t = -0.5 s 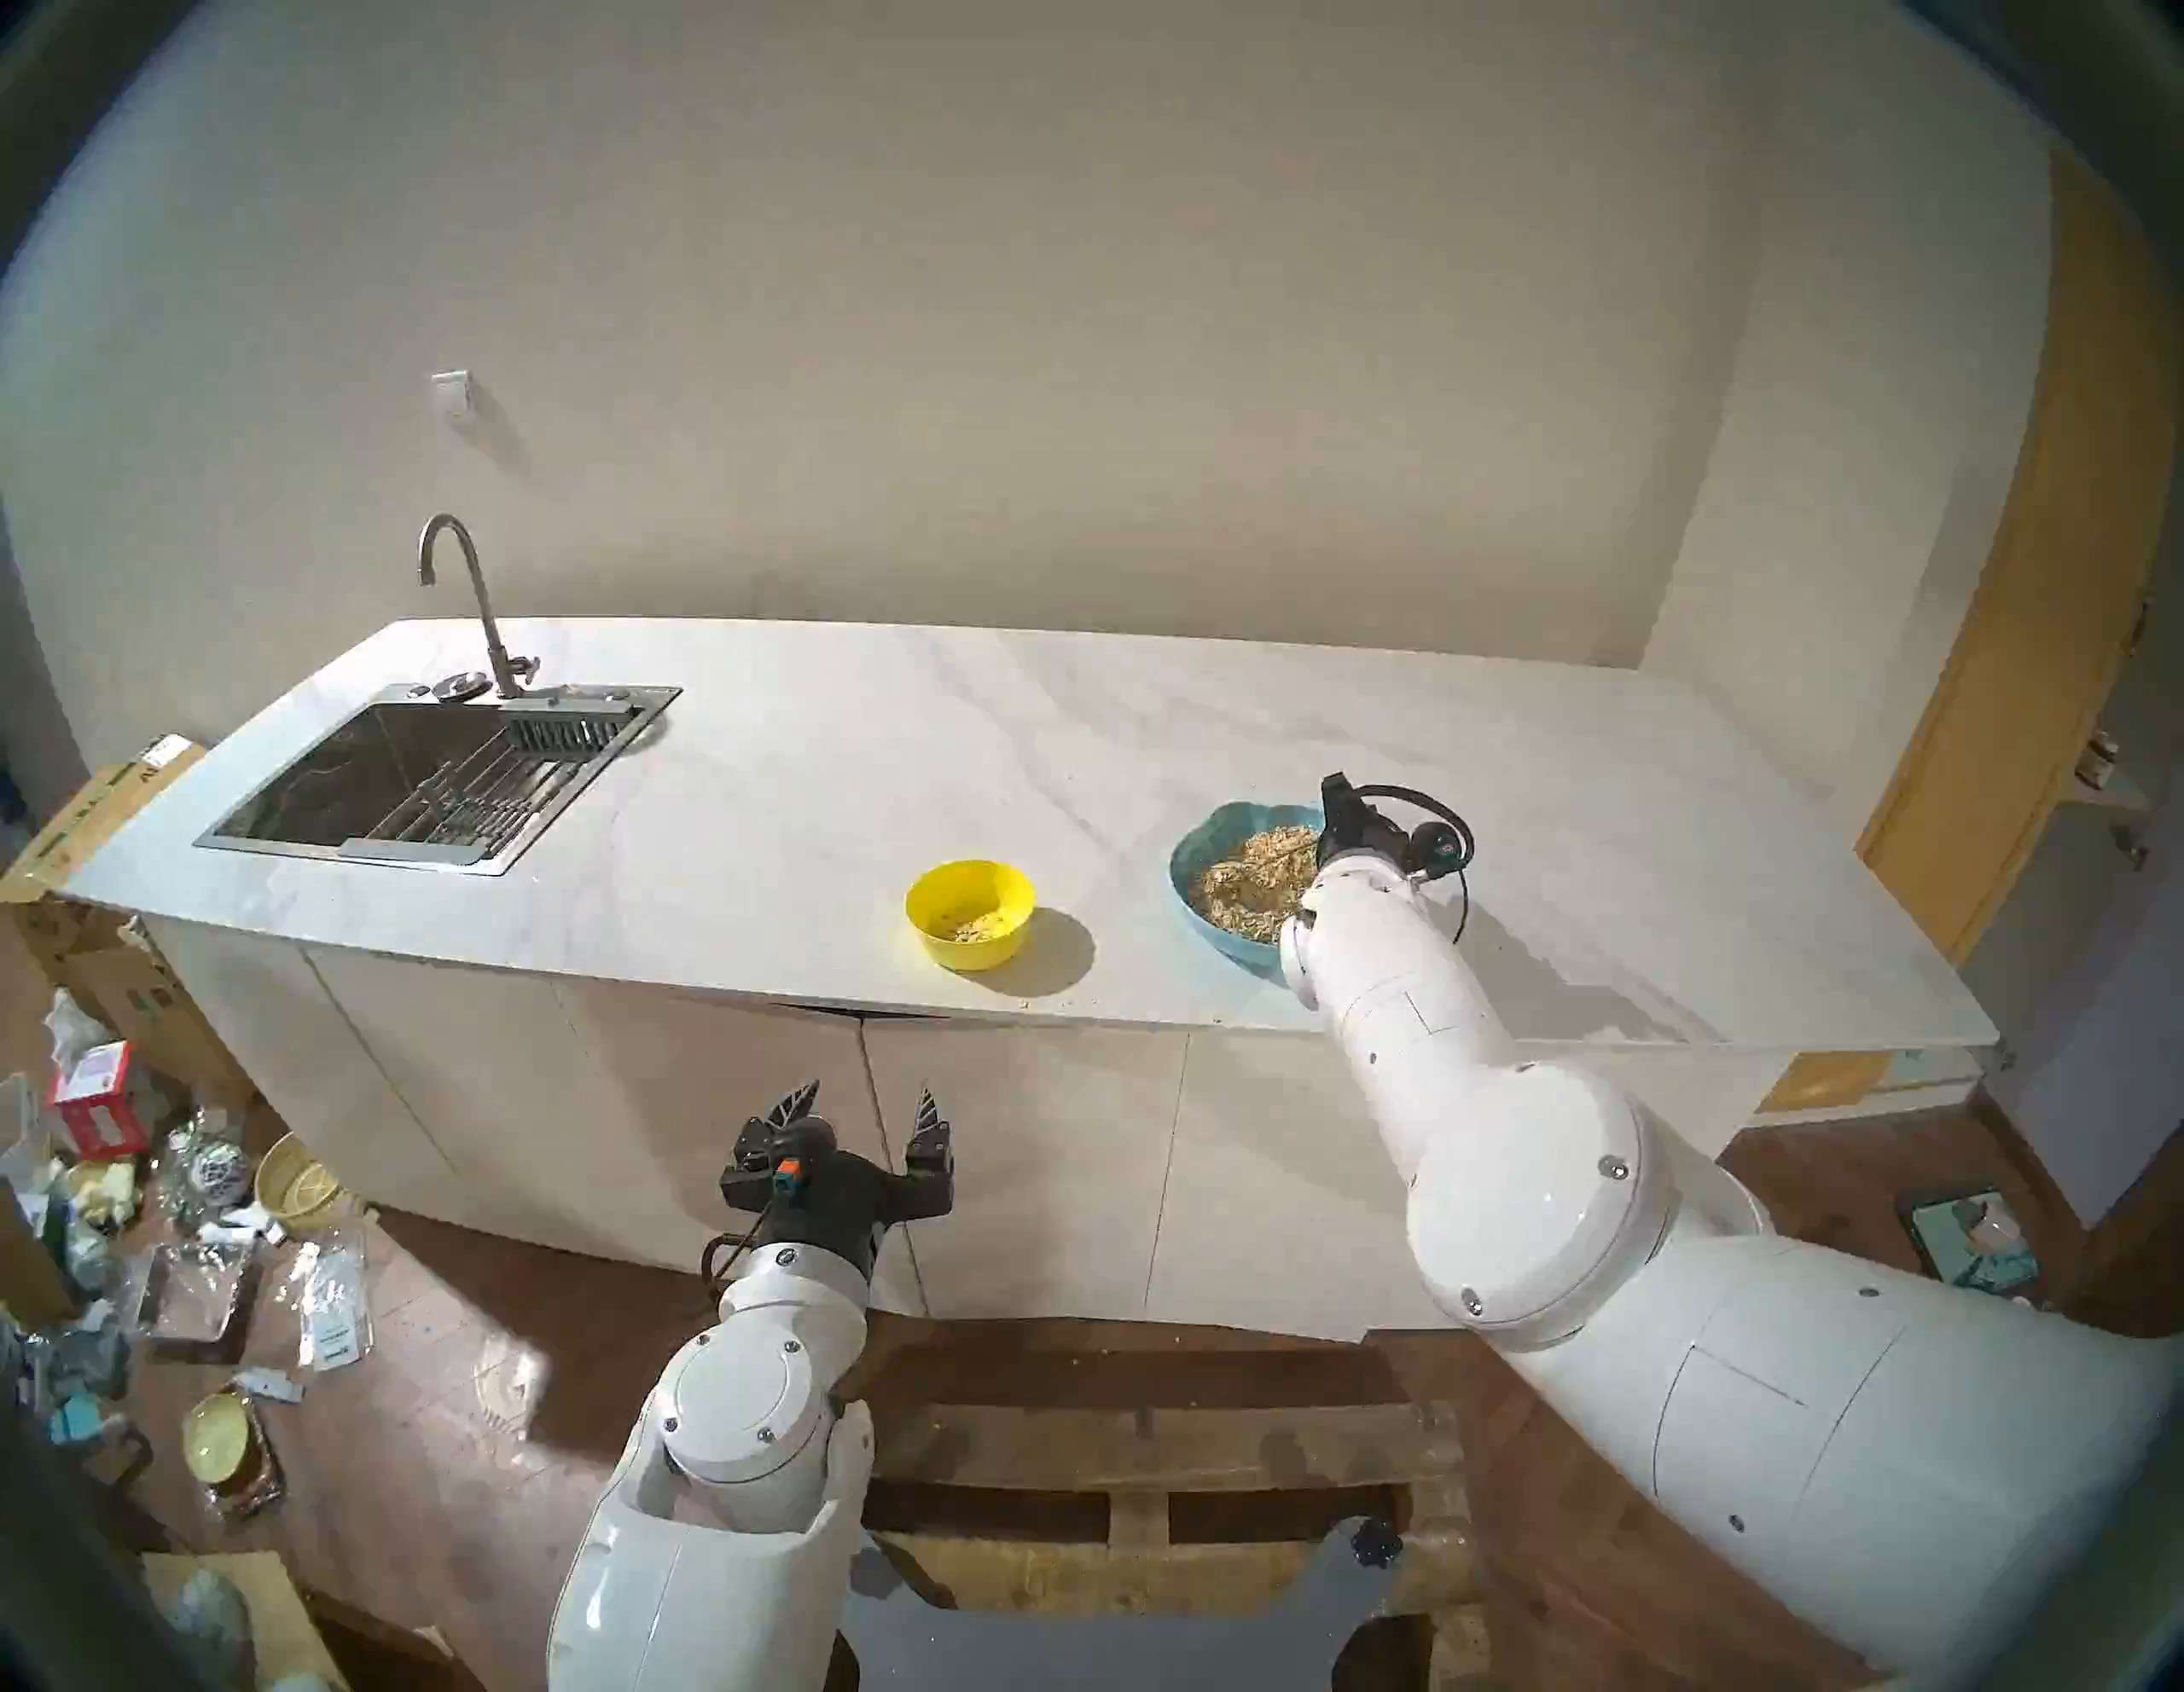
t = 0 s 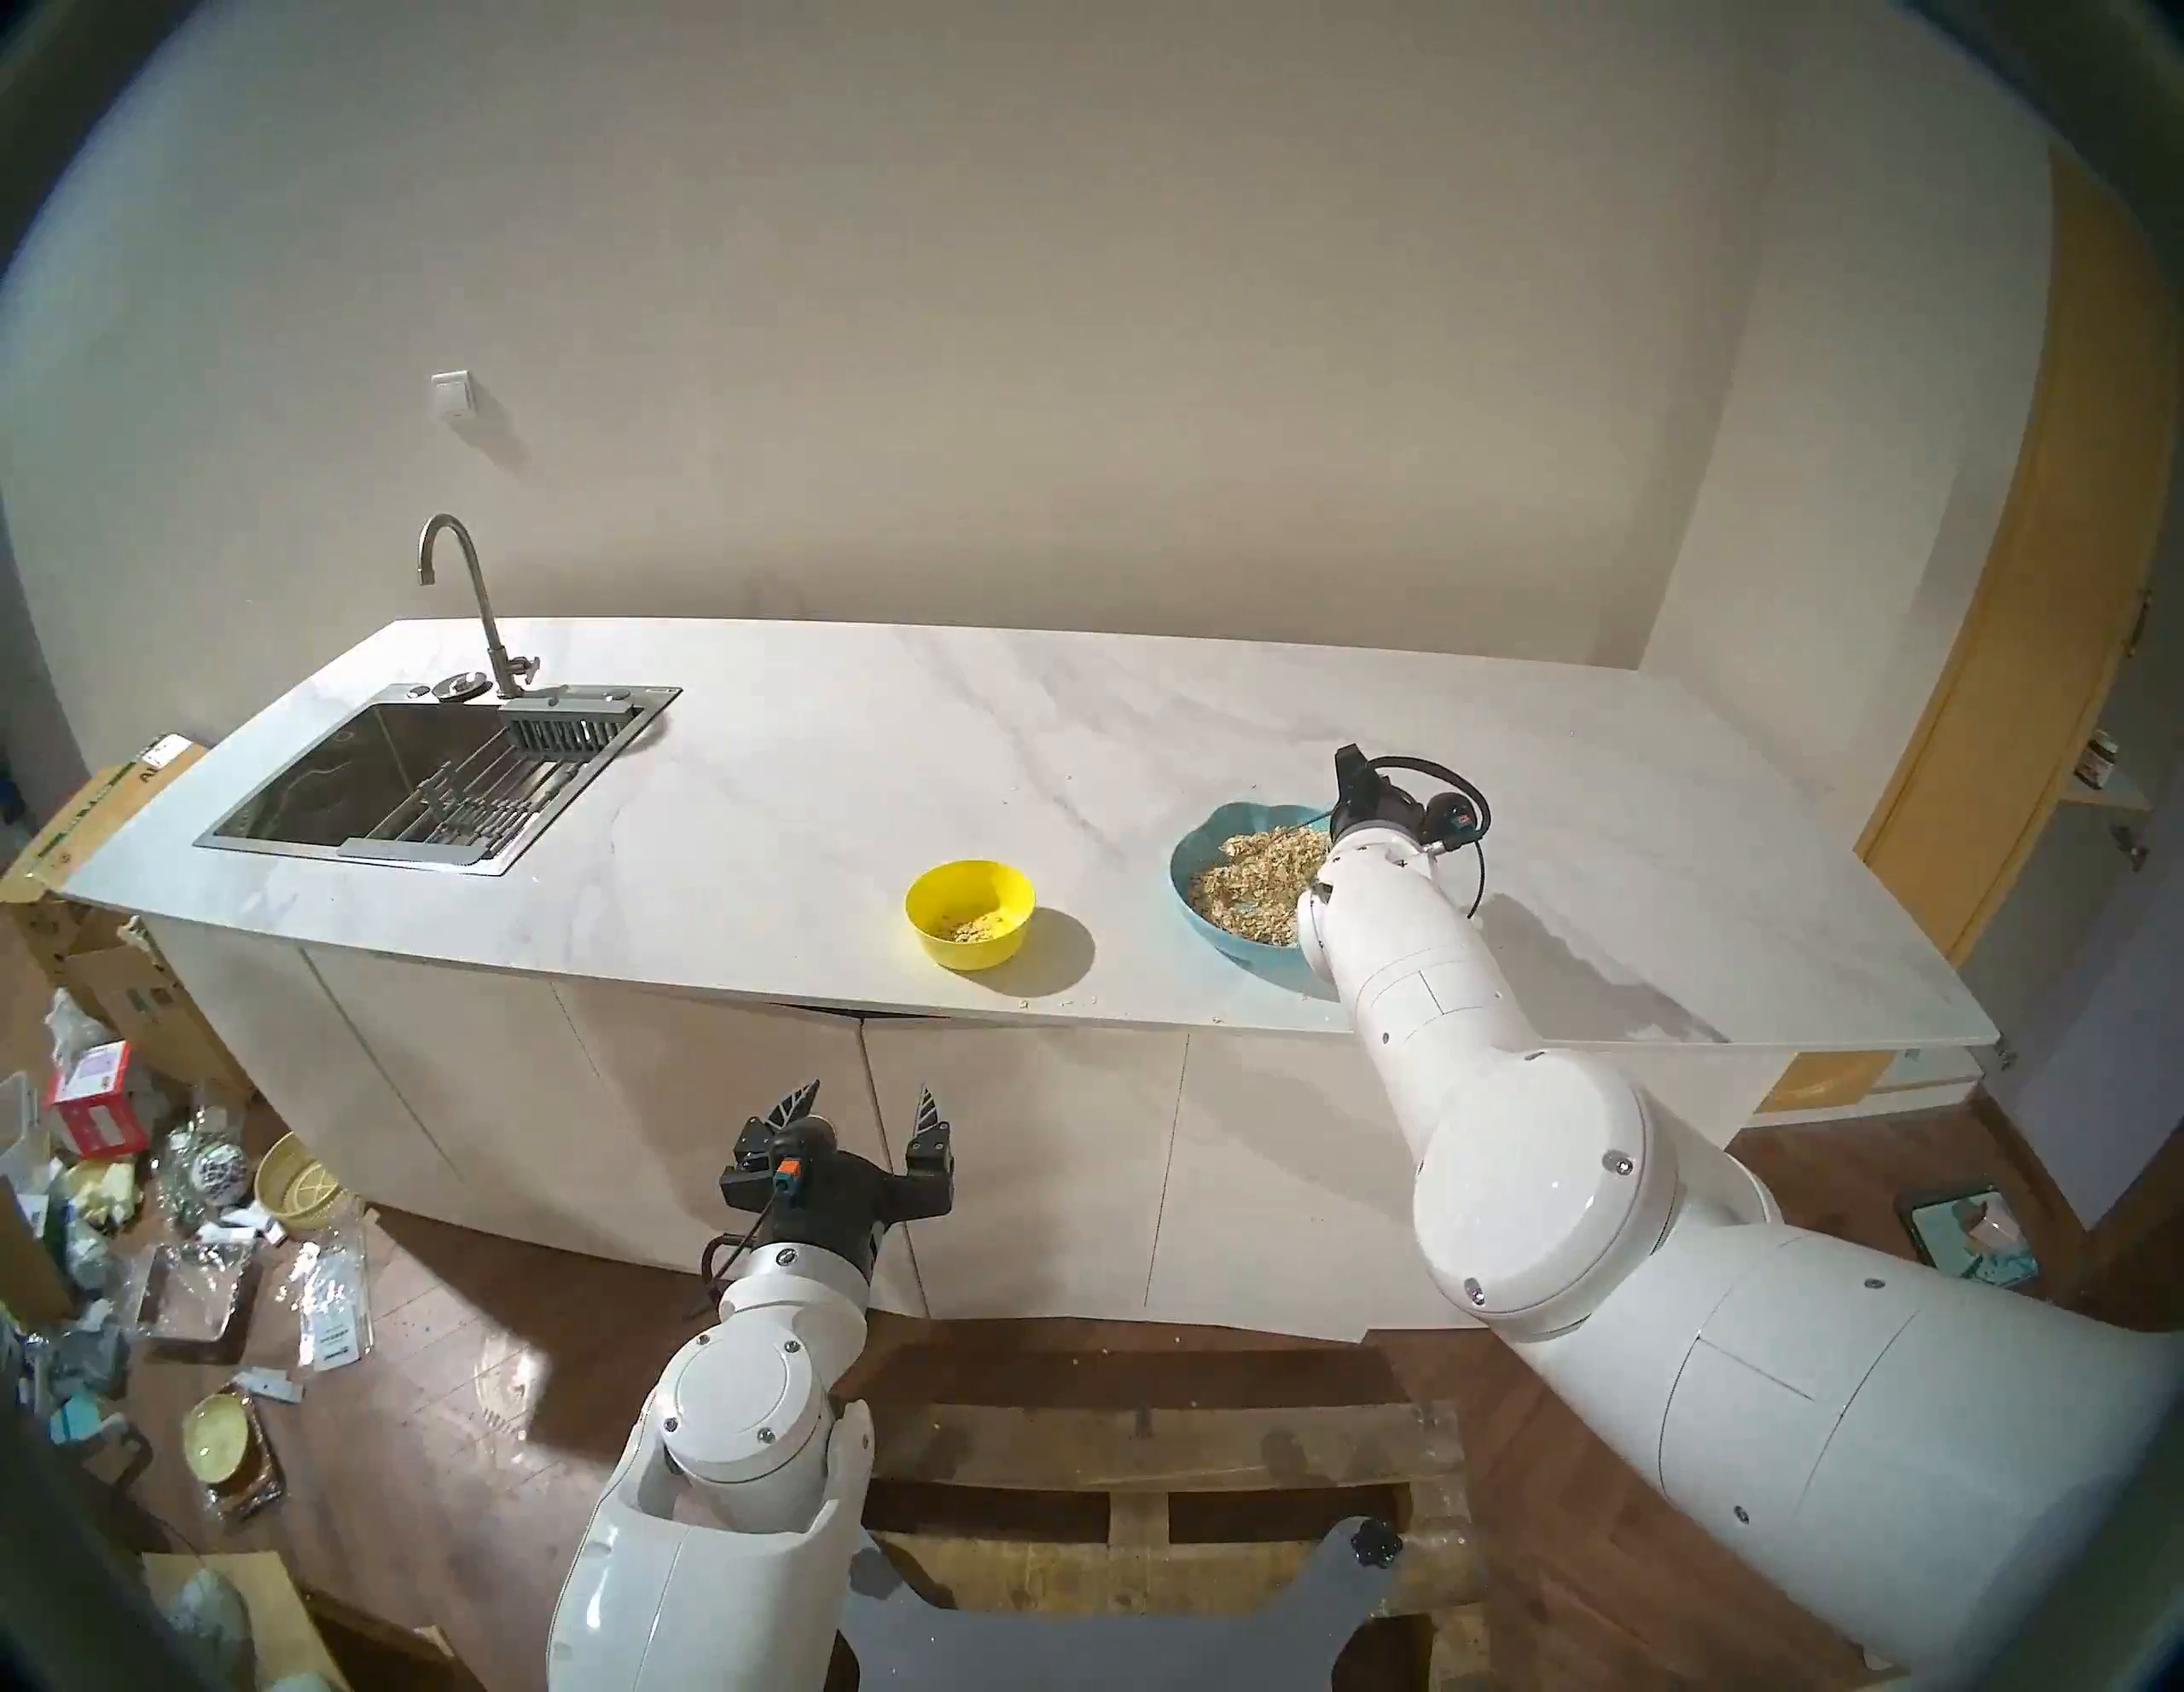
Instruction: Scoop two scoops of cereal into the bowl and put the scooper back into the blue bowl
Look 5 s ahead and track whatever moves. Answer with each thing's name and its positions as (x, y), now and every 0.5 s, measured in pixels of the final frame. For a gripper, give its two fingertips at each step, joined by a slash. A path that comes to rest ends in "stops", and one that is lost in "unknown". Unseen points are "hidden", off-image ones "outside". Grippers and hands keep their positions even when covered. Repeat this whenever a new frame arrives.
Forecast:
metal spoon: (1314, 839) (1268, 800) (1222, 761) (1170, 774) (1126, 791) (1077, 816) (1031, 837) (1003, 844) stops
robot's right gripper: (1369, 793)/(1368, 790) (1359, 759)/(1357, 756) (1302, 720)/(1301, 718) (1244, 723)/(1242, 720) (1200, 732)/(1198, 730) (1144, 747)/(1142, 744) (1094, 765)/(1092, 762) (1048, 772)/(1045, 770) (1044, 768)/(1041, 766) (1020, 724)/(1017, 723) (987, 724)/(983, 725)

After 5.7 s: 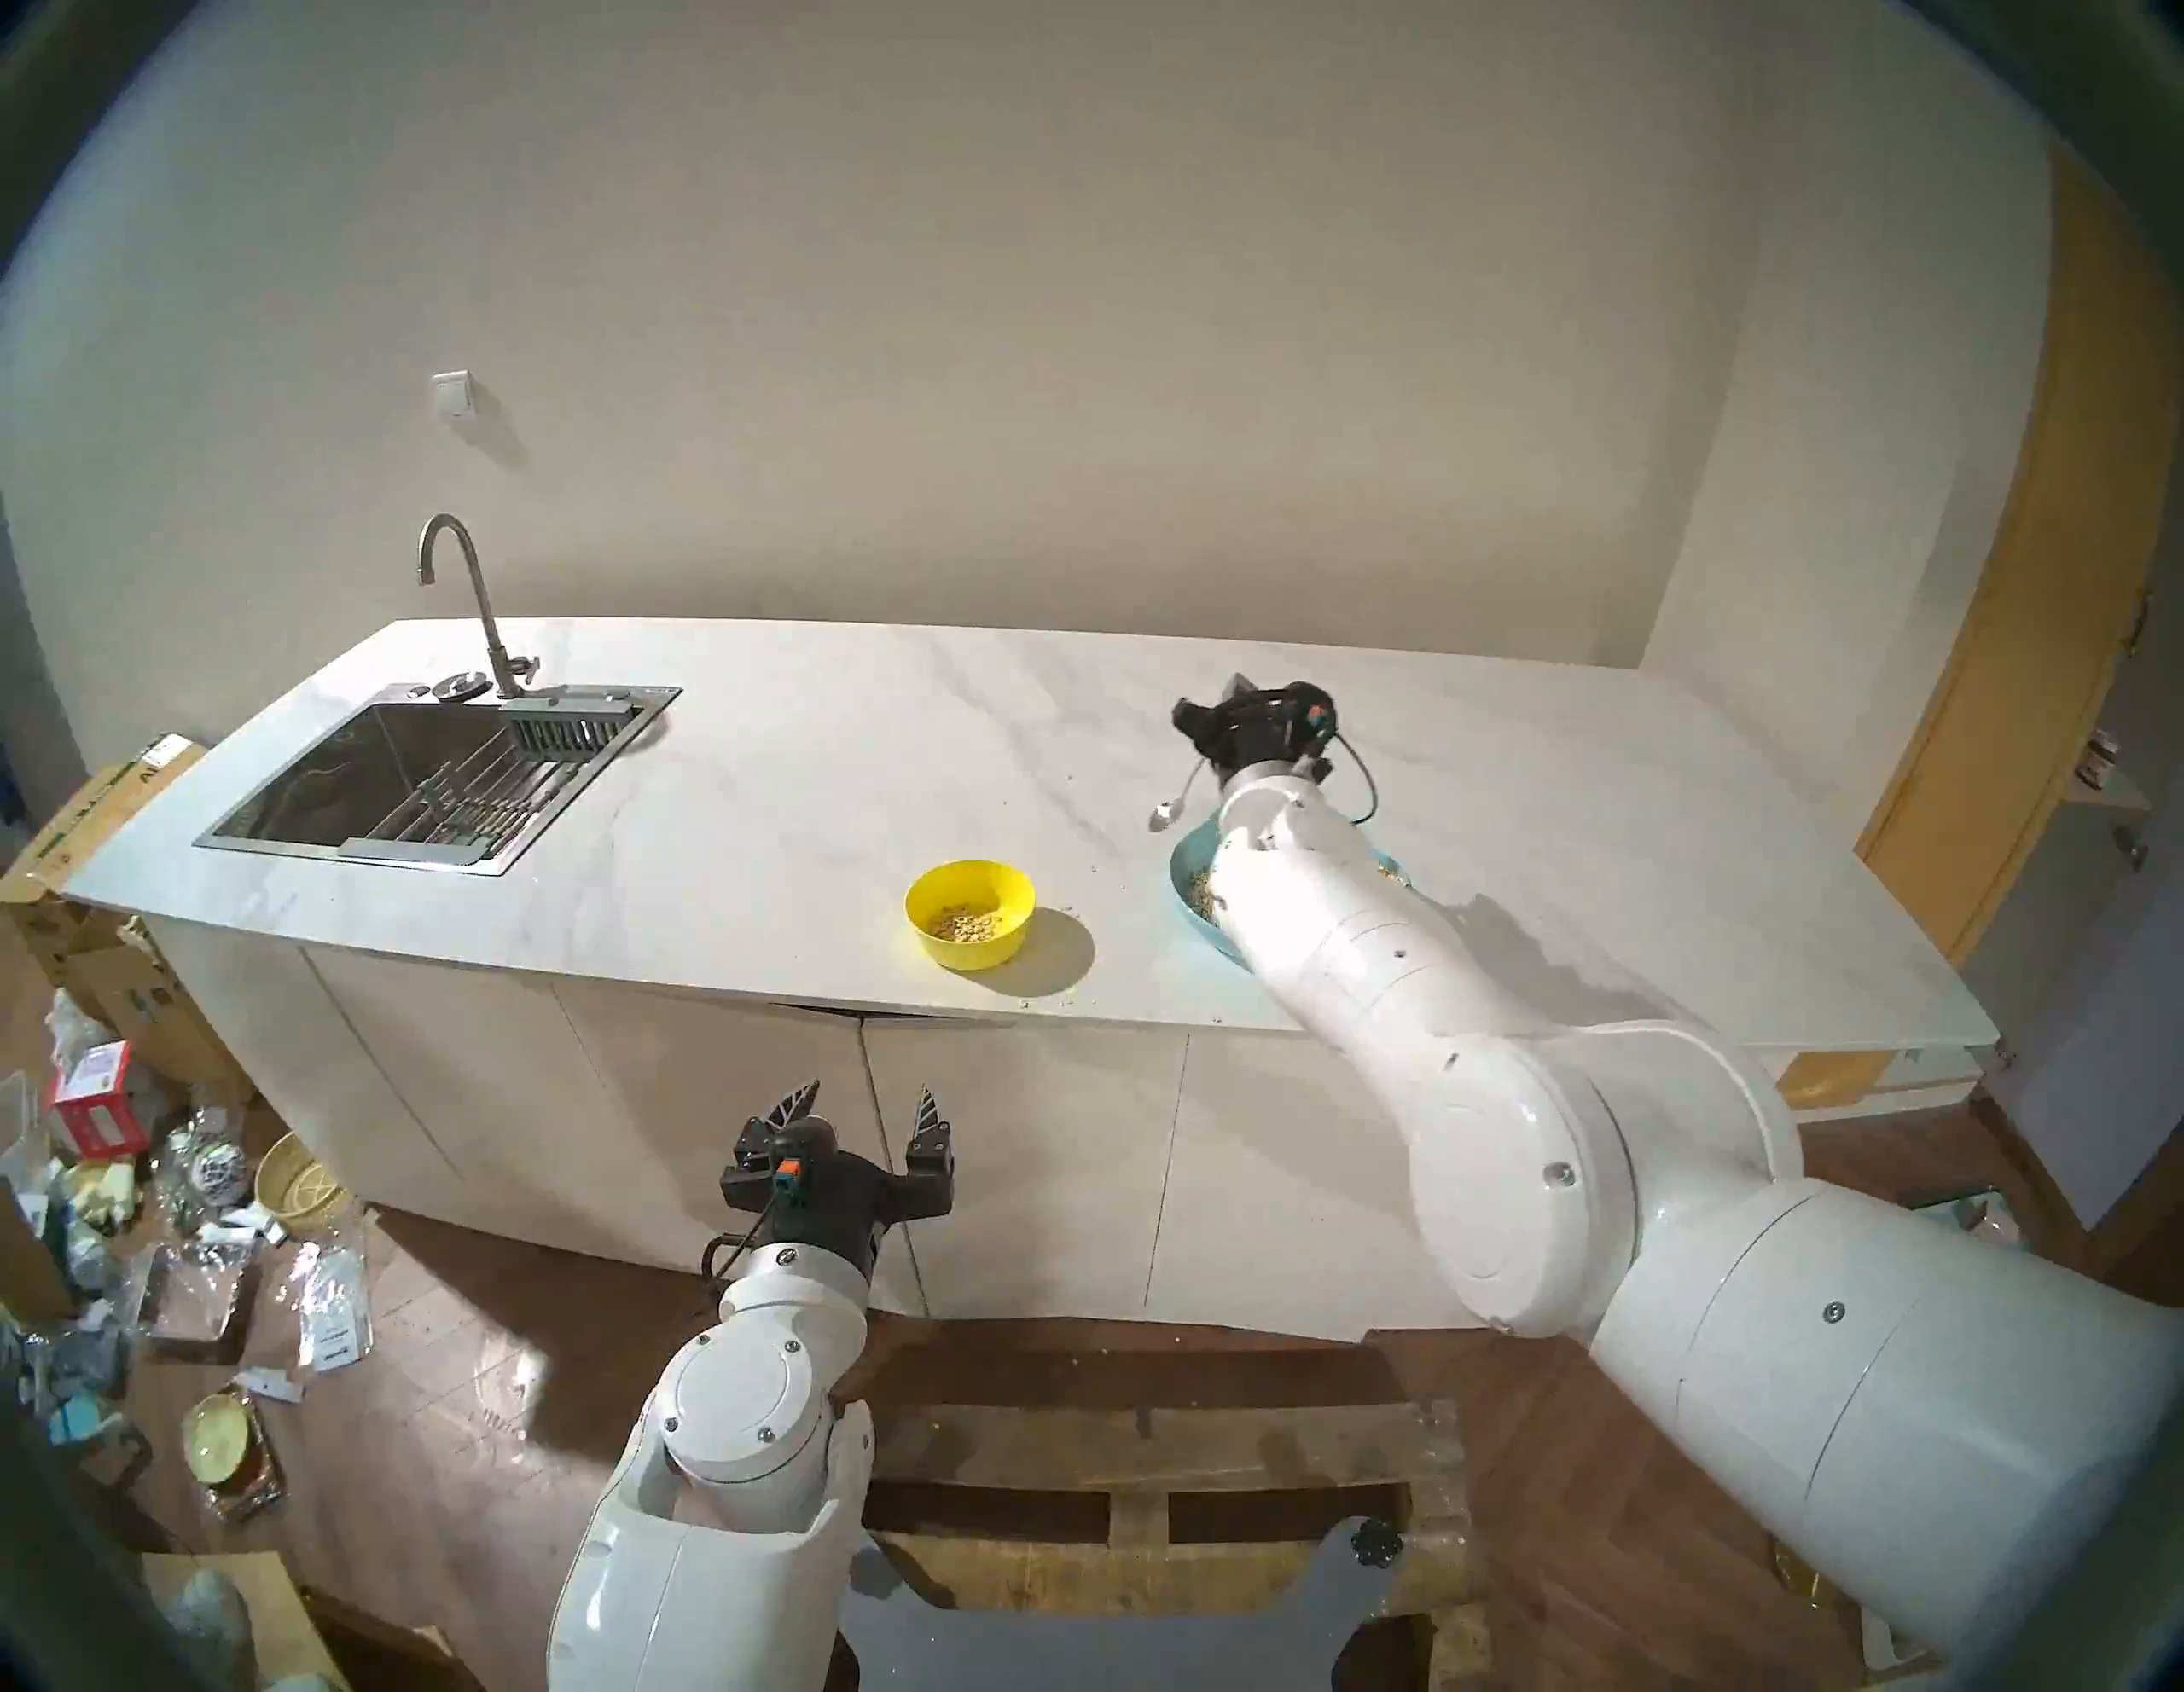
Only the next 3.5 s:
metal spoon: (1184, 791) (1256, 837) (1317, 875) (1327, 890) stops
robot's right gripper: (1222, 688)/(1220, 687) (1344, 694)/(1341, 693) (1347, 768)/(1344, 768) (1395, 763)/(1317, 752) (1416, 690)/(1329, 697) (1484, 676)/(1387, 690) (1508, 806)/(1412, 813) (1529, 772)/(1430, 774)

